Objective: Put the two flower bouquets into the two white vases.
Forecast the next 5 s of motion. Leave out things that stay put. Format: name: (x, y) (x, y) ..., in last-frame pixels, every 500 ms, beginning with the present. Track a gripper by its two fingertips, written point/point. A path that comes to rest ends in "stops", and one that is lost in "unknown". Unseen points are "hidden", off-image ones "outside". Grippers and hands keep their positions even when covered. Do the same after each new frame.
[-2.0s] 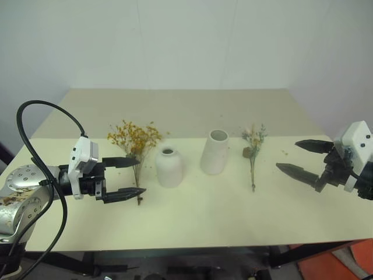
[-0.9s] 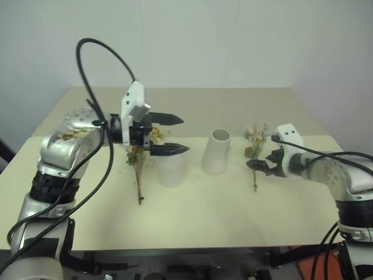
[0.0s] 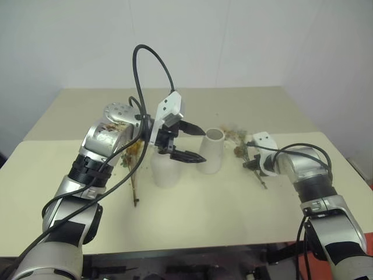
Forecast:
mixed dried bouquet with pine cone: (242, 151) (276, 85) (249, 42) (227, 57) (228, 70) (217, 84) (215, 108) (215, 109) (216, 109) (217, 109) (220, 110)
left gripper: (206, 134)/(206, 160) (197, 129)/(199, 155) (195, 132)/(202, 151) (194, 127)/(202, 146) (192, 127)/(201, 145) (192, 125)/(200, 145) (185, 121)/(194, 141) (156, 117)/(171, 137) (122, 131)/(143, 148) (113, 152)/(130, 157) (128, 163)/(142, 169)
right gripper: (246, 164)/(243, 165) (260, 114)/(257, 117) (234, 72)/(231, 72) (214, 92)/(210, 93) (217, 108)/(214, 109) (213, 117)/(207, 117) (233, 121)/(215, 128) (238, 120)/(224, 133) (224, 129)/(217, 148) (220, 128)/(213, 147) (221, 125)/(213, 146)

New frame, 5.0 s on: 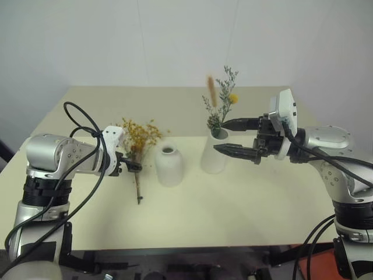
yellow flower bouquet: (136, 155) (136, 155) (147, 155) (129, 115) (142, 64) (169, 40) (169, 60) (170, 71) (170, 90) (171, 109) (171, 120)
left gripper: (128, 163)/(142, 169) (134, 171)/(151, 177) (141, 177)/(147, 180) (132, 147)/(135, 149) (146, 109)/(149, 111) (169, 88)/(173, 90) (173, 110)/(175, 112) (171, 121)/(174, 123) (163, 130)/(171, 136) (154, 139)/(168, 149) (146, 145)/(159, 163)
right gripper: (221, 125)/(213, 146) (219, 126)/(211, 147) (218, 126)/(210, 146) (212, 133)/(206, 154) (207, 141)/(201, 162) (206, 146)/(199, 166) (206, 146)/(200, 166) (206, 148)/(199, 167) (208, 149)/(201, 168) (209, 150)/(202, 169) (217, 153)/(208, 170)

